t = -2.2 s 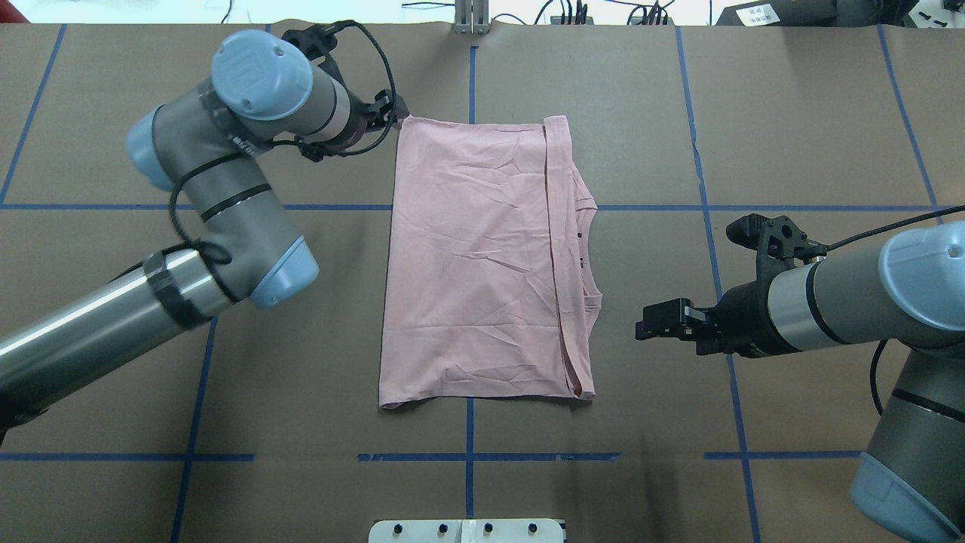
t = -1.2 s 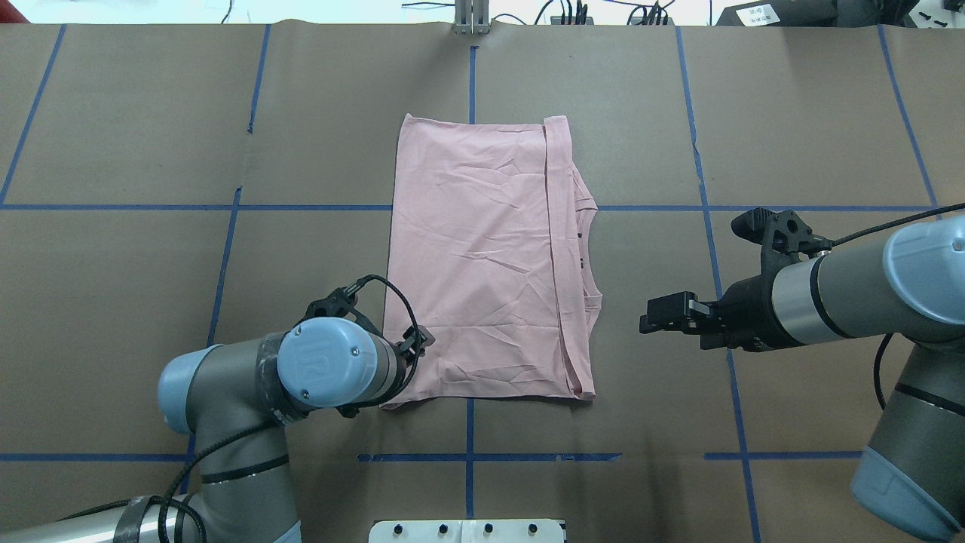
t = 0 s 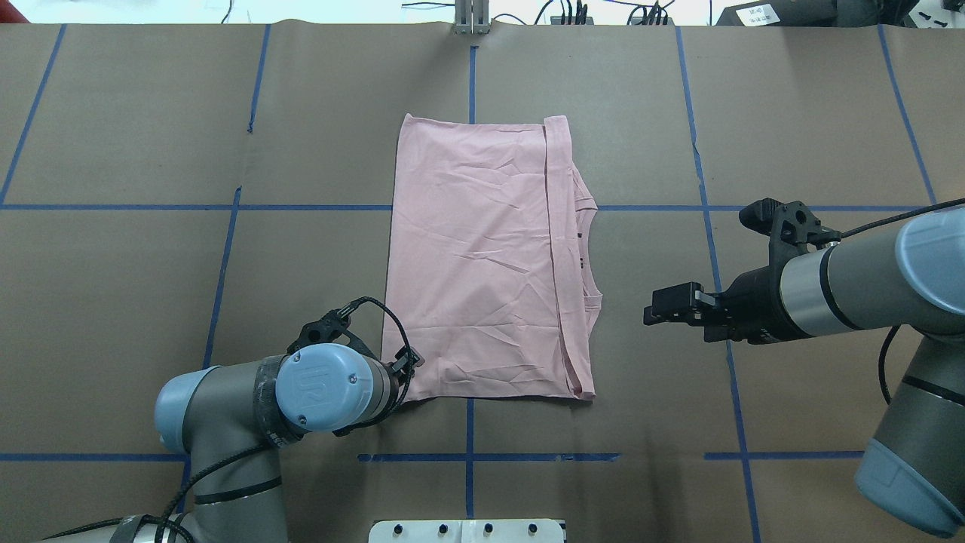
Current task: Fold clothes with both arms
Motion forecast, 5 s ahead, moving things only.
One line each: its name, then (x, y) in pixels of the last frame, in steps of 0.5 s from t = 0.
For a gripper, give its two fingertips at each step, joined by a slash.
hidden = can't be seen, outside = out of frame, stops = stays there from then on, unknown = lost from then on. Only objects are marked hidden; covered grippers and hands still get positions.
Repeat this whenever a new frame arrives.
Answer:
robot's left gripper: (368, 408)/(410, 370) (381, 404)/(407, 380) (398, 394)/(399, 393) stops
robot's right gripper: (646, 318)/(701, 333) (647, 317)/(702, 332) (648, 316)/(703, 332) (646, 320)/(703, 340) (565, 331)/(624, 357) (548, 361)/(604, 383) (550, 371)/(605, 391) (554, 375)/(608, 395) (554, 375)/(608, 395) (550, 372)/(600, 390) (551, 372)/(593, 387)

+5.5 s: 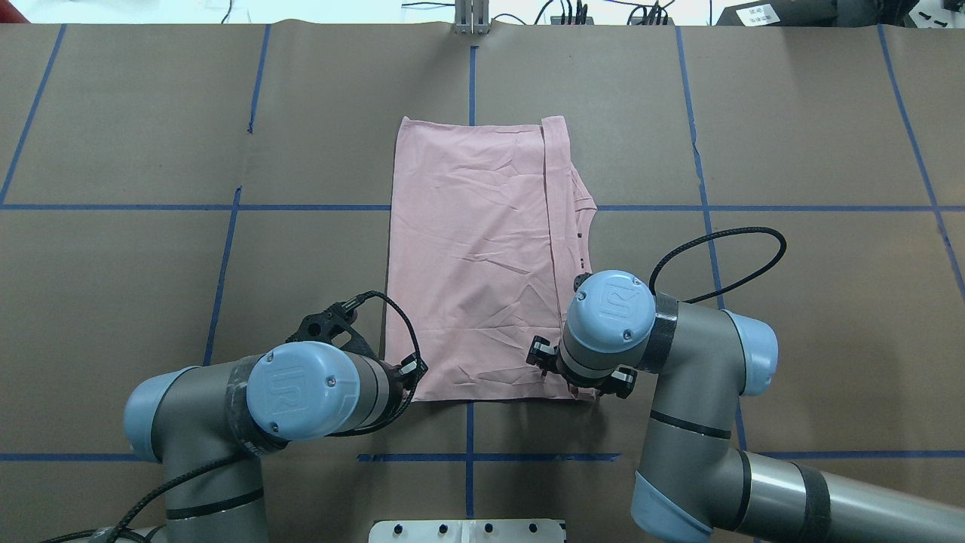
pink shirt: (487, 261) (487, 262) (486, 264) (484, 265) (483, 265) (473, 283) (467, 304) (470, 280) (472, 261) (474, 242) (475, 226)
robot's left gripper: (401, 391)/(402, 390) (401, 392)/(402, 391) (401, 392)/(402, 391) (402, 394)/(403, 393) (401, 394)/(403, 393) (386, 421)/(387, 420) (387, 448)/(388, 447) (377, 353)/(379, 353) (381, 297)/(382, 296) (377, 199)/(379, 197) (338, 150)/(376, 126)
robot's right gripper: (548, 371)/(599, 389) (554, 374)/(590, 387) (551, 374)/(583, 385) (558, 375)/(567, 378) (553, 369)/(557, 371) (554, 382)/(559, 384) (545, 398)/(550, 400) (543, 331)/(547, 333) (526, 261)/(530, 263) (518, 201)/(522, 203) (514, 146)/(532, 158)

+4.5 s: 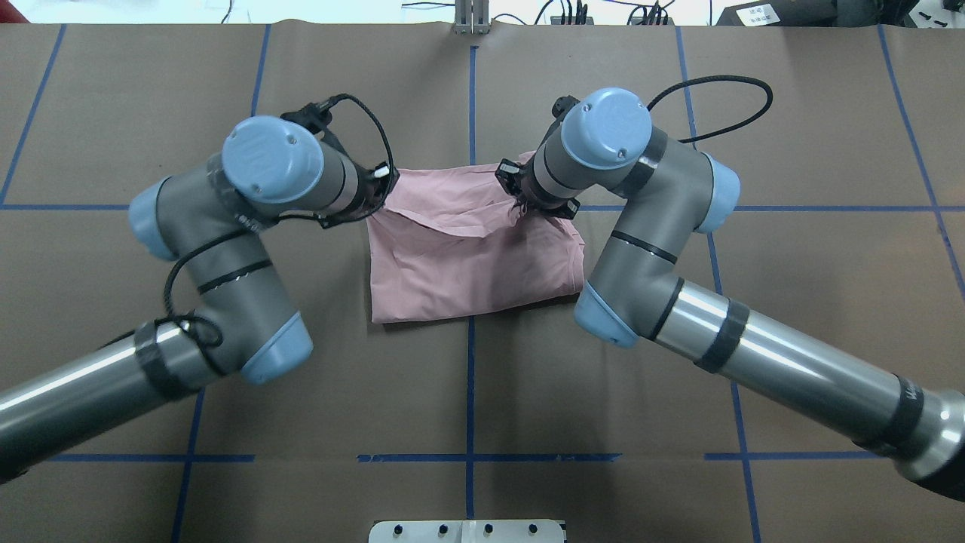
robot's left gripper: (377, 205)/(379, 204) (340, 151)/(376, 128) (323, 142)/(368, 115) (226, 106)/(276, 89) (62, 89)/(119, 89) outside outside outside outside outside outside
robot's right gripper: (519, 205)/(523, 207) (514, 149)/(530, 160) (528, 105)/(570, 134) (607, 67)/(656, 87) (773, 88)/(830, 91) outside outside outside outside outside outside

